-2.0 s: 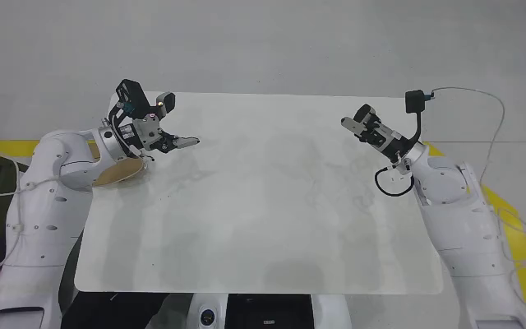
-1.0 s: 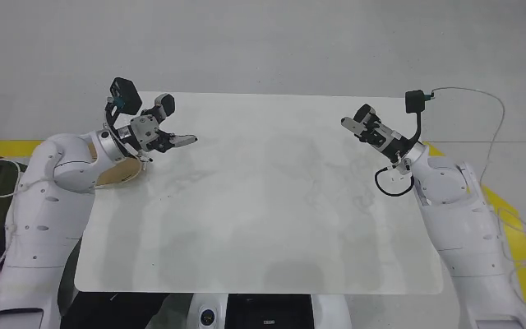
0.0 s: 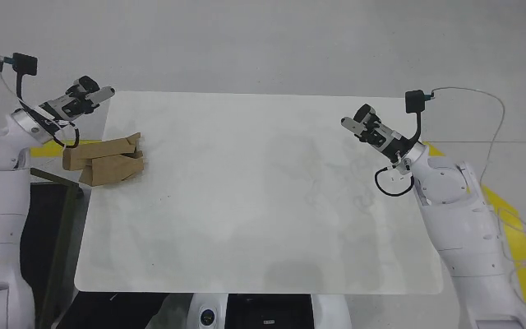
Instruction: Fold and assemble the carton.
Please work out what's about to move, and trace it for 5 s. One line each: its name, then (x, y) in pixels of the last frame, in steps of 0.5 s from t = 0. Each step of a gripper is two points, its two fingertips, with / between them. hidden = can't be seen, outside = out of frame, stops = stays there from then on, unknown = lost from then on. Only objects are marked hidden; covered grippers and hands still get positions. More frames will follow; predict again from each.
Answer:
brown cardboard carton: (108, 160) (108, 160) (108, 160) (108, 160) (108, 160) (108, 152) (110, 133) (134, 109) (185, 93) (225, 106) (252, 146)
robot's left gripper: (96, 84)/(112, 91) (56, 94)/(77, 91) (16, 117)/(42, 103) (28, 150)/(56, 133) (61, 160)/(82, 141) (71, 153)/(77, 143) (69, 120)/(69, 120) (92, 75)/(92, 75) (144, 42)/(144, 42) (198, 70)/(198, 70) (234, 107)/(234, 107)

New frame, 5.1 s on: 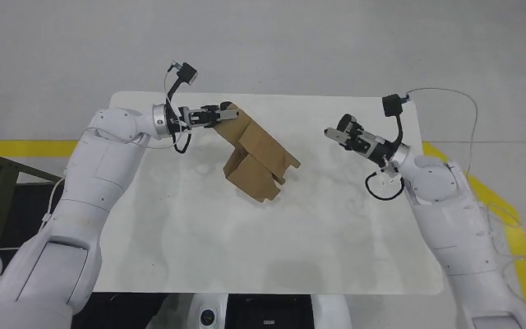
brown cardboard carton: (257, 155) (261, 169) (263, 180) (262, 183) (261, 184) (261, 182) (265, 167) (269, 133) (262, 115) (260, 111) (258, 113)
robot's left gripper: (239, 112)/(239, 112) (249, 127)/(249, 127) (252, 134)/(252, 134) (251, 138)/(251, 138) (248, 135)/(248, 135) (247, 135)/(247, 135) (229, 115)/(224, 115) (229, 125)/(227, 129) (241, 139)/(238, 136) (246, 141)/(244, 137) (248, 139)/(248, 139)
robot's right gripper: (326, 132)/(336, 120) (291, 148)/(294, 137) (267, 159)/(267, 147) (252, 162)/(252, 157) (250, 165)/(249, 163) (249, 165)/(249, 165) (259, 147)/(259, 147) (272, 110)/(272, 110) (267, 94)/(267, 95) (267, 91)/(267, 91) (268, 89)/(267, 91)

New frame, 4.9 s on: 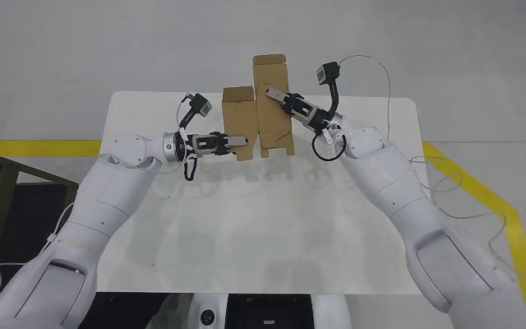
brown cardboard carton: (259, 109) (256, 125) (257, 141) (261, 157) (265, 174) (267, 166) (268, 142) (269, 122) (271, 121) (268, 121) (264, 122)
robot's left gripper: (248, 140)/(248, 140) (243, 151)/(243, 151) (238, 176)/(238, 176) (244, 195)/(244, 195) (245, 199)/(245, 199) (242, 191)/(242, 190) (225, 151)/(216, 138) (229, 130)/(222, 112) (231, 130)/(219, 108) (229, 122)/(214, 101) (230, 121)/(218, 97)
robot's right gripper: (267, 90)/(267, 90) (282, 100)/(278, 107) (300, 124)/(298, 132) (295, 151)/(292, 154) (287, 163)/(286, 164) (289, 157)/(289, 157) (295, 125)/(295, 125) (289, 113)/(289, 114) (292, 112)/(292, 112) (287, 114)/(287, 114) (282, 114)/(282, 114)

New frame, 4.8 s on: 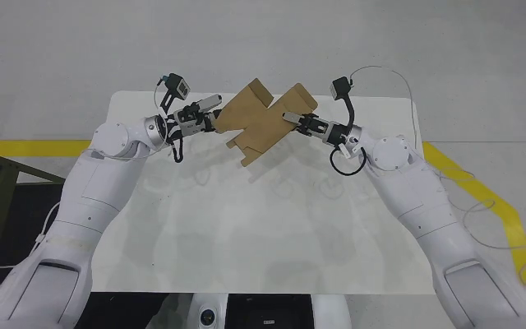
brown cardboard carton: (264, 122) (264, 122) (263, 123) (261, 122) (252, 122) (246, 141) (251, 158) (256, 167) (256, 169) stops
robot's left gripper: (229, 119)/(218, 97) (231, 122)/(222, 100) (233, 124)/(232, 115) (234, 124)/(234, 123) (230, 118)/(230, 117) (232, 139)/(232, 139) (239, 161)/(239, 161) (241, 166)/(241, 166) (242, 169)/(242, 169) stops
robot's right gripper: (283, 114)/(283, 114) (282, 114)/(282, 114) (281, 115)/(281, 115) (280, 116)/(280, 116) (296, 116)/(300, 119) (305, 136)/(287, 132) (277, 152)/(271, 151) (272, 157)/(270, 157) (273, 156)/(272, 155) (266, 159)/(265, 158) (261, 159)/(260, 159)

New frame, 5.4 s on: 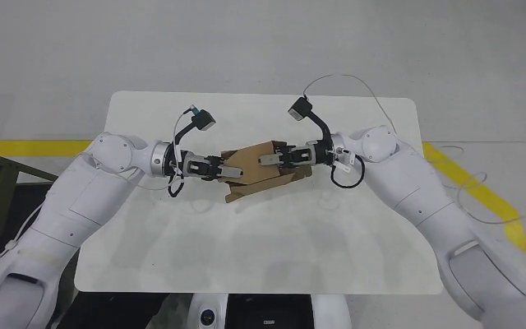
brown cardboard carton: (263, 169) (266, 169) (268, 164) (268, 162) (264, 164) (261, 165) (266, 161) (259, 169) (261, 166) (265, 154) (264, 142)
robot's left gripper: (243, 173)/(243, 173) (241, 169)/(239, 175) (237, 164)/(224, 170) (240, 163)/(222, 168) (249, 166)/(238, 177) (251, 167)/(239, 178) (238, 156)/(224, 160) (232, 151)/(219, 152) (232, 151)/(218, 151) (235, 156)/(222, 158) (242, 168)/(229, 172)
robot's right gripper: (259, 161)/(258, 161) (259, 161)/(259, 161) (264, 153)/(264, 153) (260, 155)/(260, 154) (254, 157)/(254, 157) (253, 158)/(253, 158) (258, 153)/(258, 153) (253, 164)/(253, 164) (253, 164)/(253, 164) (260, 148)/(260, 148) (263, 134)/(263, 134)

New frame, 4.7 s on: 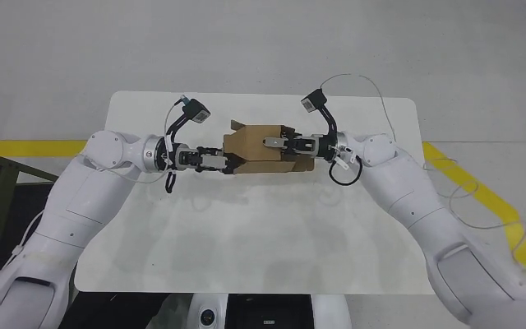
brown cardboard carton: (266, 150) (262, 137) (265, 136) (270, 141) (265, 142) (259, 144) (257, 144) (257, 141) (257, 137) (256, 137) (251, 142)
robot's left gripper: (238, 161)/(225, 163) (242, 168)/(229, 172) (236, 160)/(223, 164) (214, 139)/(215, 149) (214, 141)/(220, 153) (221, 144)/(226, 156) (221, 144)/(225, 155) (220, 143)/(224, 154) (219, 142)/(222, 152) (225, 153)/(230, 167) (223, 147)/(226, 160)
robot's right gripper: (263, 141)/(263, 141) (259, 131)/(259, 131) (262, 130)/(262, 130) (271, 134)/(271, 134) (271, 132)/(271, 132) (260, 138)/(260, 138) (252, 143)/(252, 143) (246, 151)/(246, 151) (251, 144)/(251, 144) (262, 131)/(262, 131) (253, 142)/(253, 141)

